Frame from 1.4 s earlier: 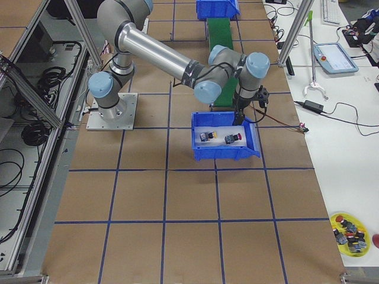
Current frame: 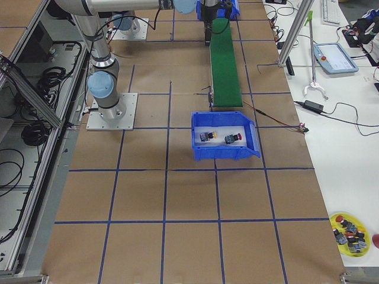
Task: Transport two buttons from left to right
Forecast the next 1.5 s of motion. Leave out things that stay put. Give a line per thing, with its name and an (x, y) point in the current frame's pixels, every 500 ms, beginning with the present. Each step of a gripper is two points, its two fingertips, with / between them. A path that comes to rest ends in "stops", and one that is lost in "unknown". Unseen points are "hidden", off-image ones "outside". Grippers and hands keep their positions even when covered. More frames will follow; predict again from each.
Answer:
robot's right gripper: (208, 34)/(208, 46) (201, 33)/(201, 45) stops

